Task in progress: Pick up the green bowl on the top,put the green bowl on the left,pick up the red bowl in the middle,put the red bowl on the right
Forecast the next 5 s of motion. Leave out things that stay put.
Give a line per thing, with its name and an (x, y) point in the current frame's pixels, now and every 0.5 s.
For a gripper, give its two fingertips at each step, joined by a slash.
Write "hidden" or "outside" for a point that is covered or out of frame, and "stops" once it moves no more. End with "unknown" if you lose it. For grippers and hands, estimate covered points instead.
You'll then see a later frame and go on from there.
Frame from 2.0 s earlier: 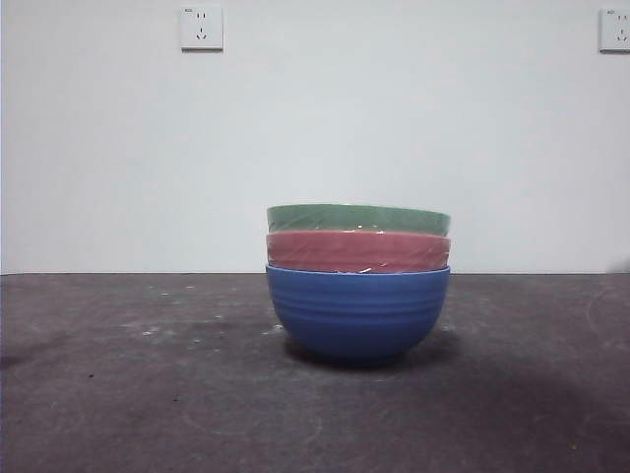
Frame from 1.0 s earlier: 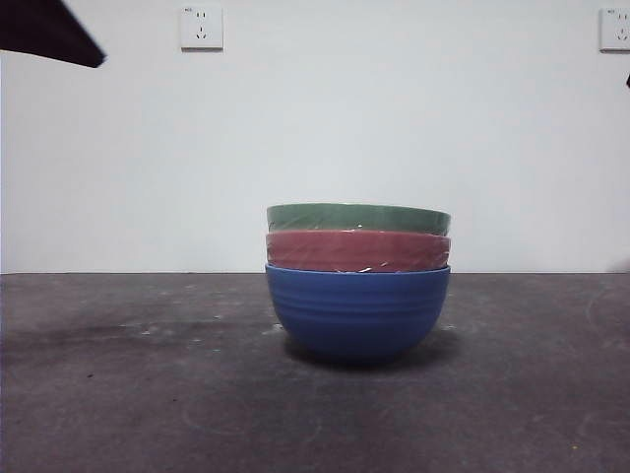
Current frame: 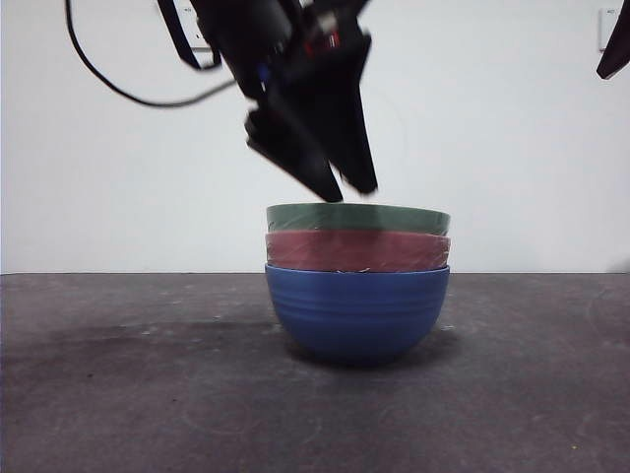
green bowl: (356, 256) (356, 256) (297, 181) (210, 126) (159, 266) (152, 304) stops
red bowl: (357, 282) (357, 282) (343, 278) (351, 282) (351, 282) (351, 282) (351, 282) (355, 281) (392, 249) (506, 99) (595, 238)
blue bowl: (357, 313) (357, 313) (345, 308) (351, 311) (351, 311) (351, 311) (351, 311) (354, 311) (371, 307) (365, 310) (364, 310)
left gripper: (337, 199)/(370, 190) (348, 223)/(359, 227) (318, 141)/(328, 146) (243, 86)/(252, 90) (202, 237)/(210, 243) (168, 200)/(207, 202) outside outside outside outside outside
right gripper: (601, 75)/(628, 94) (602, 76)/(628, 95) (602, 76)/(628, 95) (602, 77)/(628, 96) (602, 80)/(628, 98) (547, 50)/(579, 71) (379, 82)/(410, 101) (313, 224)/(339, 230) (340, 226)/(349, 222) (443, 77)/(453, 73) (510, 198)/(522, 194)

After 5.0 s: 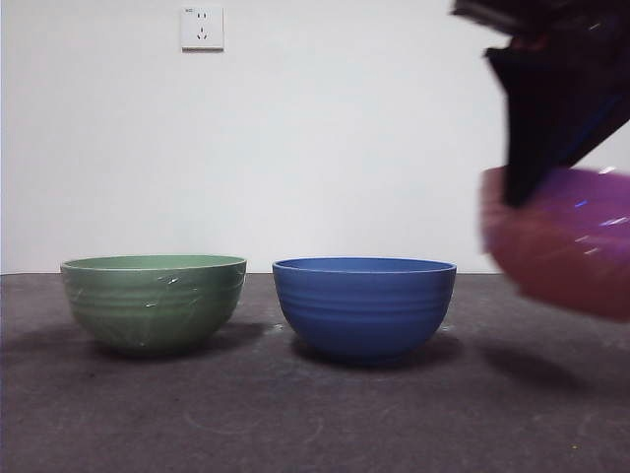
red bowl: (598, 244) (562, 333) stops
right gripper: (513, 204)/(525, 199) (449, 270)/(474, 268) outside (583, 0)/(589, 16) (598, 0)/(598, 28) (607, 44)/(628, 60) (608, 49)/(628, 65) (609, 51)/(628, 67) (609, 51)/(628, 67) (610, 51)/(628, 67) (620, 49)/(628, 65)

